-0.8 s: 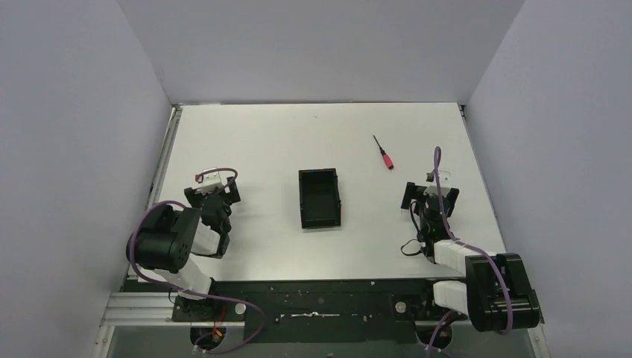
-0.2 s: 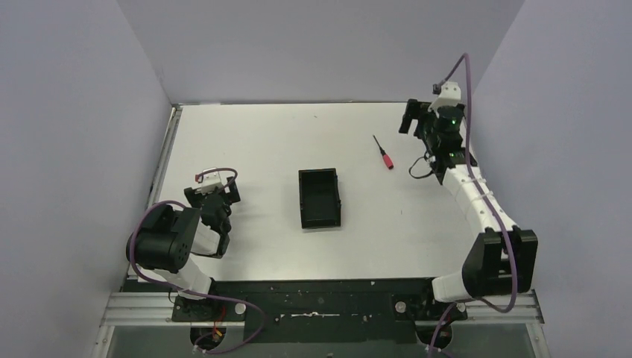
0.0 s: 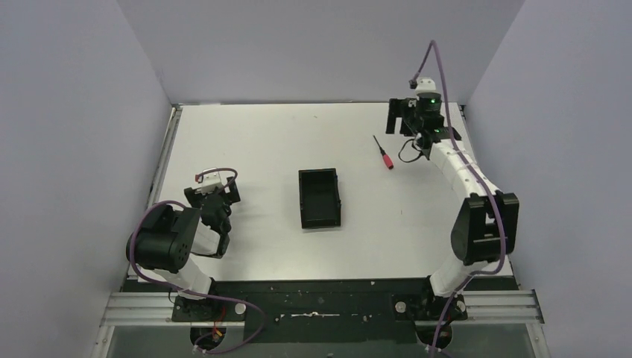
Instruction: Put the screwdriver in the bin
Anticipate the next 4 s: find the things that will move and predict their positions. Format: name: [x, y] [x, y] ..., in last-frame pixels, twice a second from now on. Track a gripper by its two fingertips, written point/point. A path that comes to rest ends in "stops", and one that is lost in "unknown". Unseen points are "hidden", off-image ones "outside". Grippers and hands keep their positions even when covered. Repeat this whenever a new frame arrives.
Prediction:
red-handled screwdriver: [383, 152] [385, 150] [388, 148] [361, 150] [329, 172] hidden hidden hidden [324, 205]
right gripper: [390, 132]/[440, 135] [389, 142]/[420, 143] [387, 152]/[401, 152] [359, 158]/[369, 158] [328, 180]/[337, 178] [318, 200]/[328, 197] [336, 196]/[354, 193] [369, 178]/[401, 178] [401, 159]/[448, 163]

